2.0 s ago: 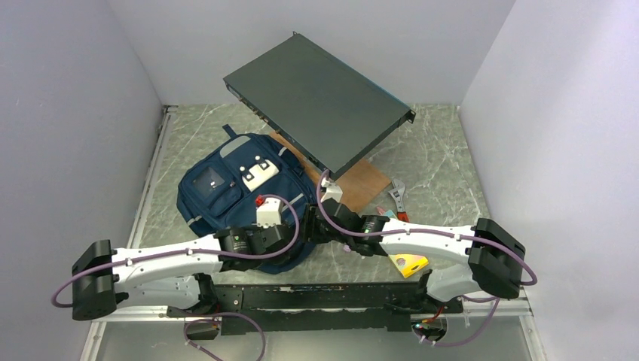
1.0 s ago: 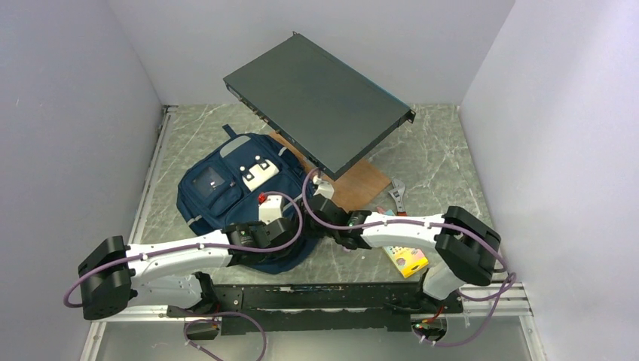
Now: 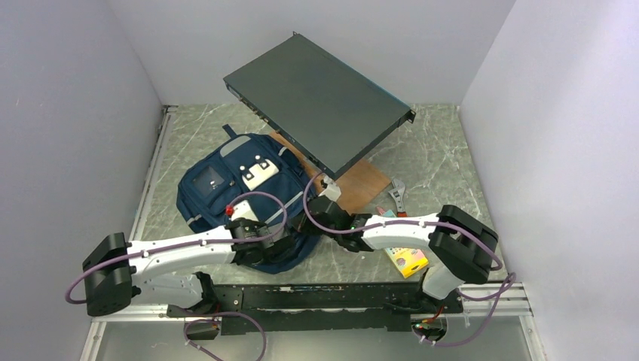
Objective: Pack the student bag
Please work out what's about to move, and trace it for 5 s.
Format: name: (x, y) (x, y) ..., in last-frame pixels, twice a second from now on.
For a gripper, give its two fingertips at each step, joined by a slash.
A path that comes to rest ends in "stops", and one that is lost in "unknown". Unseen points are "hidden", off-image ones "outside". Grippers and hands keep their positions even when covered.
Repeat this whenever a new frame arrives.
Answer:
robot's left gripper: (262, 251)/(262, 251) (216, 256)/(216, 256) (239, 245)/(265, 236) (240, 233)/(262, 225) (244, 232)/(250, 229) (247, 229)/(247, 229) (247, 230)/(247, 230) (244, 229)/(244, 229) (242, 232)/(244, 231) (237, 226)/(258, 218) (262, 234)/(277, 230)
robot's right gripper: (292, 220)/(292, 220) (309, 212)/(309, 212) (298, 237)/(305, 232) (295, 250)/(298, 236) (290, 250)/(292, 236) (287, 245)/(287, 245) (277, 259)/(277, 259) (255, 263)/(256, 262) (248, 263)/(257, 252) (327, 251)/(353, 241) (406, 206)/(428, 225)

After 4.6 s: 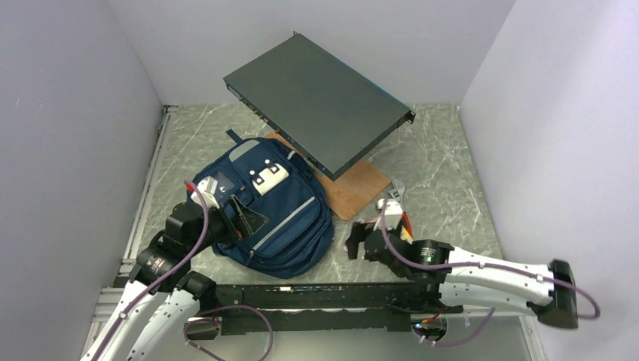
yellow crayon box: (397, 245) (394, 245) (386, 245) (380, 242) (374, 239) (368, 236) (367, 233) (367, 229) (360, 234) (349, 245) (337, 255)
robot's left gripper: (245, 226)/(266, 219) (267, 237)/(281, 234) (297, 251)/(314, 253) (329, 252)/(350, 258) (358, 265)/(368, 267) (358, 265)/(366, 266) (356, 259)/(371, 262) (307, 231)/(332, 241) (277, 221)/(301, 236) stops
robot's right gripper: (347, 240)/(374, 238) (414, 210)/(432, 232) (389, 225)/(405, 245) (377, 233)/(393, 249) (376, 237)/(386, 246) (370, 235)/(377, 242) (371, 223)/(378, 231) (372, 224)/(374, 225) (365, 231)/(367, 232) (340, 250)/(341, 251) (338, 245)/(340, 246)

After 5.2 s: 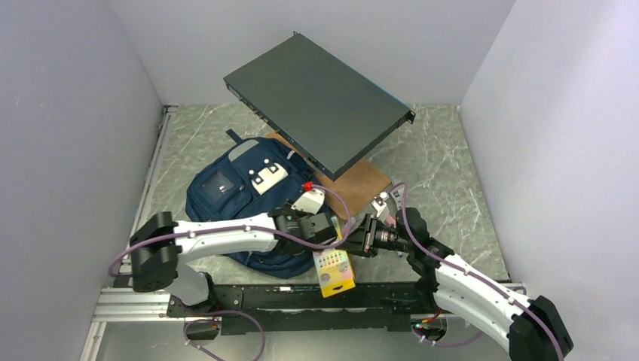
yellow crayon box: (332, 259) (310, 244) (292, 230) (283, 222) (275, 221) (273, 226) stops
robot's left gripper: (281, 223)/(290, 226) (280, 219)/(280, 219) (281, 220)/(281, 220) (280, 222)/(280, 222) (277, 222)/(277, 222) (273, 223)/(273, 223) stops
robot's right gripper: (336, 246)/(337, 247) (322, 236)/(323, 238) (300, 222)/(301, 224) (289, 211)/(290, 212) (274, 207)/(276, 208) (271, 225)/(276, 225) (267, 223)/(268, 223) (273, 236)/(282, 236) (330, 230)/(350, 233) (344, 220)/(368, 233) (338, 225)/(358, 238)

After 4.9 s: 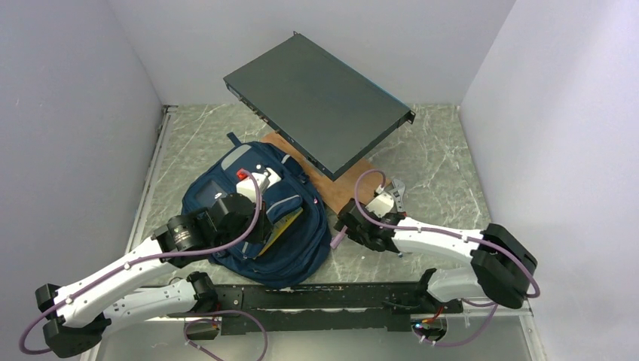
robot's right gripper: (339, 223)/(361, 236) (335, 222)/(349, 234) (346, 230)/(350, 234) (358, 234)/(361, 237) (309, 228)/(311, 228) (273, 223)/(276, 224) (267, 213)/(270, 214) (270, 222)/(280, 222) (323, 228)/(341, 227) (391, 221)/(407, 230) (378, 232)/(388, 237)

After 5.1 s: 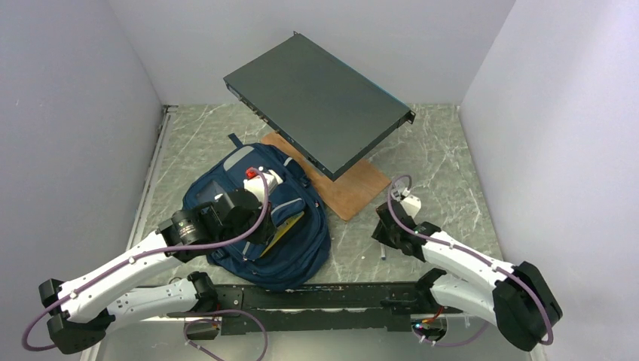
thin white pen: (382, 245) (365, 249) (317, 249) (287, 249) hidden hidden hidden hidden hidden hidden hidden
robot's right gripper: (375, 233)/(383, 237) (364, 239)/(364, 239) (309, 242)/(309, 242) (279, 233)/(279, 233) (269, 218)/(270, 218) (261, 230)/(269, 227) (288, 233)/(301, 226) (359, 215)/(380, 217) (386, 207)/(406, 216) (376, 209)/(394, 212) (376, 219)/(388, 222)

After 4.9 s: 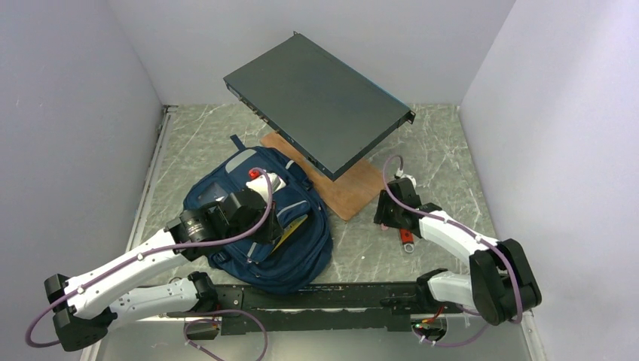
small pink eraser: (385, 218) (384, 218) (370, 228) (313, 242) hidden hidden hidden hidden hidden hidden hidden
robot's left gripper: (282, 232)/(282, 232) (278, 231)/(278, 231) (277, 231)/(277, 231) (277, 231)/(277, 231) (277, 230)/(277, 230) (277, 228)/(277, 228) (278, 230)/(278, 230) (272, 231)/(292, 236) (242, 260)/(268, 259) (232, 264)/(255, 260) (241, 264)/(262, 262)
robot's right gripper: (376, 218)/(388, 221) (381, 218)/(386, 219) (368, 229)/(370, 229) (312, 249)/(313, 249) (281, 224)/(283, 223) (275, 216)/(281, 214) (280, 218)/(291, 214) (301, 256)/(311, 248) (306, 256)/(322, 248) (312, 255)/(328, 260) (320, 251)/(320, 251)

